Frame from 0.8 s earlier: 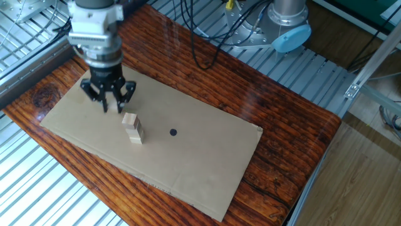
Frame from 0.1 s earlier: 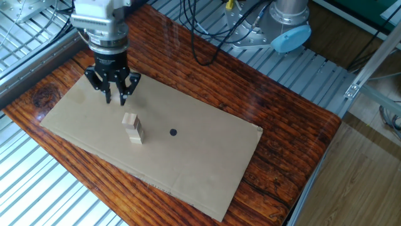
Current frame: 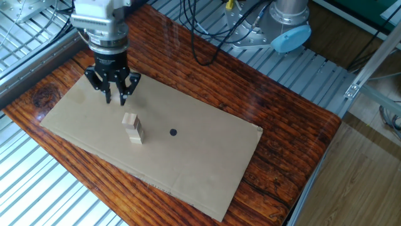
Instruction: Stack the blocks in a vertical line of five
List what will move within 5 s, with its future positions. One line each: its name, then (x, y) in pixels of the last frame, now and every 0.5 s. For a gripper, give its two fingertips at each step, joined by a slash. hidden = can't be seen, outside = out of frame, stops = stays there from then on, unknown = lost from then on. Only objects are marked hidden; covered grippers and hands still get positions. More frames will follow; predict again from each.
light wooden block: (115, 99) (116, 90) (118, 85) (120, 95) (121, 105) (120, 114) (118, 119) (119, 119) (120, 118) (120, 117) (122, 116)
gripper: (120, 104)/(114, 103) (120, 97)/(115, 96) (122, 90)/(116, 89) (123, 99)/(118, 98) (124, 107)/(119, 106) (124, 118)/(118, 116) (121, 124)/(116, 123) (122, 125)/(117, 124) (122, 123)/(117, 122) (122, 123)/(117, 121) (125, 121)/(120, 120)

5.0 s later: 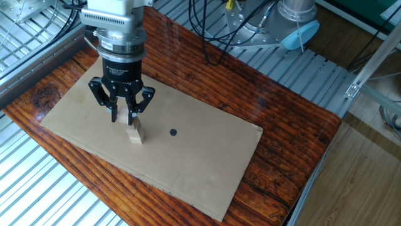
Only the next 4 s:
gripper: (125, 121)/(120, 120) (126, 121)/(122, 120) (126, 122)/(121, 121) (126, 121)/(121, 120) (127, 121)/(122, 120) (133, 121)/(119, 119) stops

